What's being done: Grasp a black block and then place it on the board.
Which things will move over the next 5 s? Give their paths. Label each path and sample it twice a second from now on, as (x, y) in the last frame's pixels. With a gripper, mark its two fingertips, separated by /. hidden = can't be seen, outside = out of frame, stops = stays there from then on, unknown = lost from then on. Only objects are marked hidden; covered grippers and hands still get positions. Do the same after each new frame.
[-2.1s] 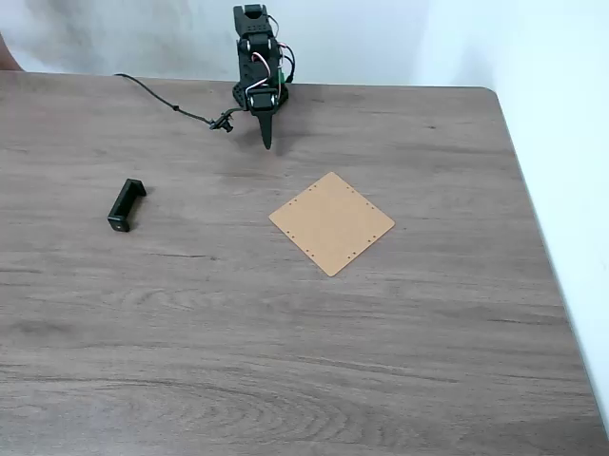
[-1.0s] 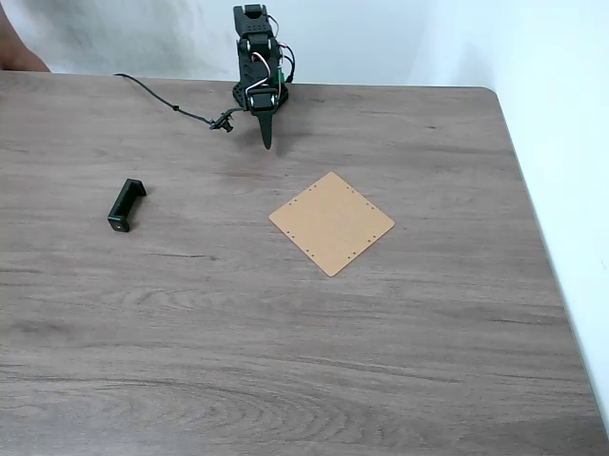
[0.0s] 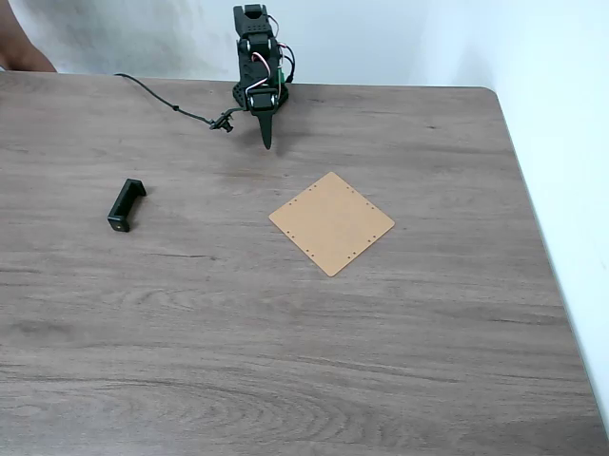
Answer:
black robot gripper: (267, 148)/(269, 148) (268, 148)/(270, 148) (265, 145)/(267, 145) (214, 148)/(218, 149) (163, 151)/(169, 153) (123, 162)/(133, 166) (115, 167)/(147, 182) (101, 176)/(138, 192) (97, 181)/(132, 197) (105, 191)/(128, 203) (129, 188)/(139, 196)

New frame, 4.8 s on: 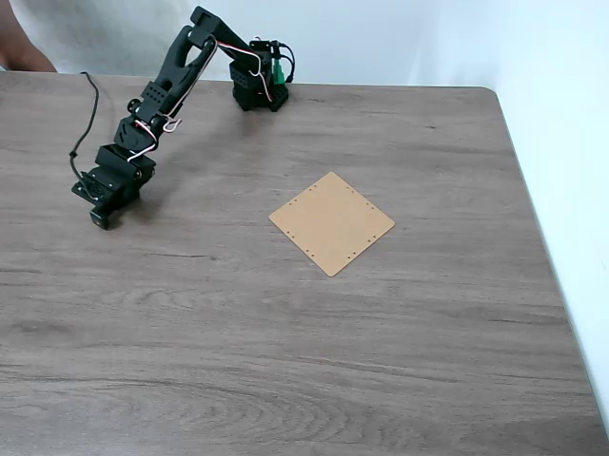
black clamp-shaped block: (113, 204) (160, 182) (261, 180) (309, 195) (317, 205) (328, 218) (325, 217) (319, 212) stops
black robot gripper: (110, 198)/(122, 206) (157, 175)/(165, 181) (259, 178)/(267, 181) (306, 195)/(316, 196) (315, 205)/(324, 207) (316, 212)/(334, 217) (300, 195)/(313, 199) (279, 173)/(284, 174) (264, 156)/(266, 156) (261, 150)/(263, 150) (261, 150)/(262, 150)

